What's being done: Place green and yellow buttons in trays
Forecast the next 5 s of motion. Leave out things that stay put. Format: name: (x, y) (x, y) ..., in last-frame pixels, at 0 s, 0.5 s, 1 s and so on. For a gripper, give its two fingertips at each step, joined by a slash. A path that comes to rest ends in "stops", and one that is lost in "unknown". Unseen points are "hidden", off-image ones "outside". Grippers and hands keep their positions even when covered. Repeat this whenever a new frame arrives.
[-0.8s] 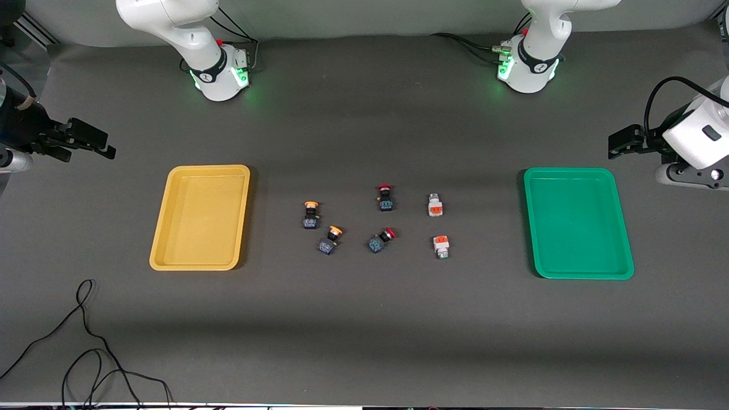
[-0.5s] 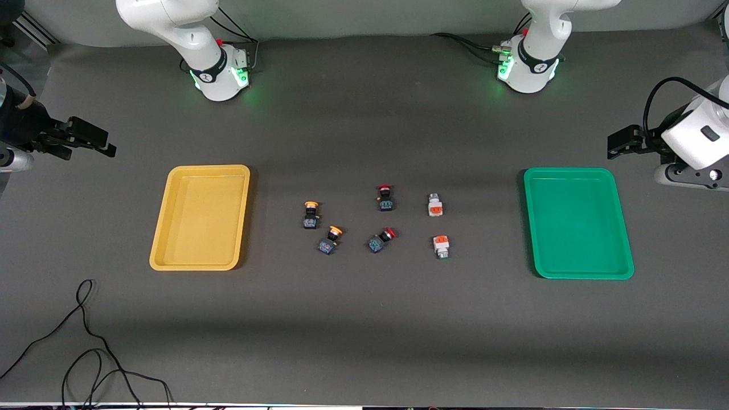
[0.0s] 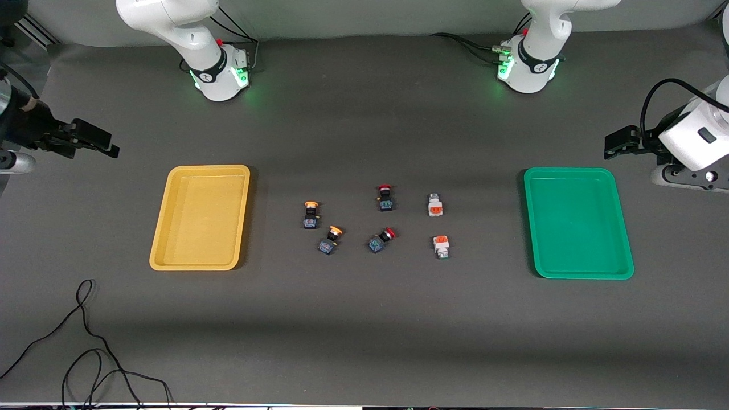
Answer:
yellow-capped black button: (311, 214) (311, 214) (311, 214) (311, 214) (308, 213) (271, 196) (235, 179) (210, 176) (204, 192) (197, 208) (194, 216)
white and orange button: (435, 205) (435, 205) hidden hidden hidden hidden hidden hidden hidden hidden (552, 230)
robot's left gripper: (608, 155)/(656, 160) (558, 168)/(602, 169) (452, 176)/(491, 175) (427, 193)/(461, 192) (421, 205)/(451, 204) (422, 211)/(441, 209) (429, 208)/(442, 206) (496, 200)/(511, 198) (567, 222)/(582, 221) (544, 232)/(557, 232) (563, 223)/(597, 223)
robot's right gripper: (77, 154)/(117, 154) (161, 150)/(199, 157) (265, 156)/(301, 166) (282, 187)/(312, 197) (290, 207)/(317, 215) (299, 212)/(312, 216) (271, 205)/(286, 210) (166, 164)/(182, 169) (136, 199)/(150, 202) (187, 214)/(201, 215) (181, 223)/(211, 227)

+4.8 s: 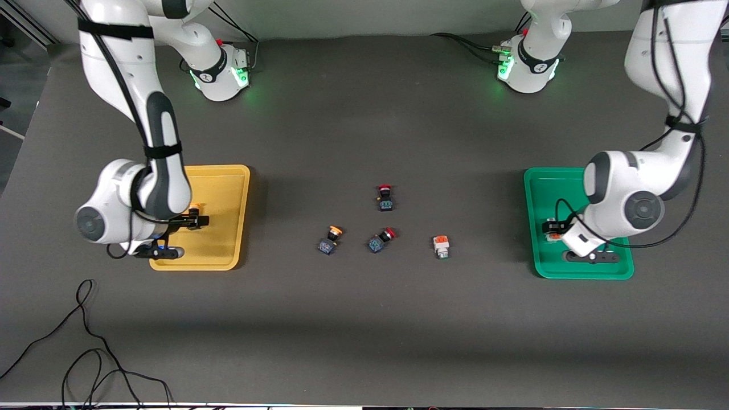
yellow-capped black button: (330, 239) (330, 239) (330, 239) (322, 239) (291, 234) (197, 201) (204, 210) (211, 216) stops
white and orange button: (441, 246) hidden hidden hidden hidden hidden hidden (580, 232) (601, 237) (592, 238) (592, 238)
robot's left gripper: (549, 231)/(572, 231) (554, 226)/(590, 224) (463, 234)/(498, 229) (427, 247)/(458, 241) (428, 249)/(454, 243) (435, 244)/(448, 241) (486, 228)/(501, 225) (595, 225)/(611, 224) (586, 236)/(600, 236) (600, 231)/(631, 232) (645, 198)/(688, 199)
robot's right gripper: (182, 219)/(205, 220) (242, 220)/(273, 228) (306, 235)/(333, 246) (320, 242)/(338, 250) (283, 237)/(296, 243) (183, 204)/(198, 207) (193, 217)/(205, 218) (173, 217)/(201, 219) (80, 195)/(115, 194) (77, 182)/(114, 181) (84, 163)/(123, 157)

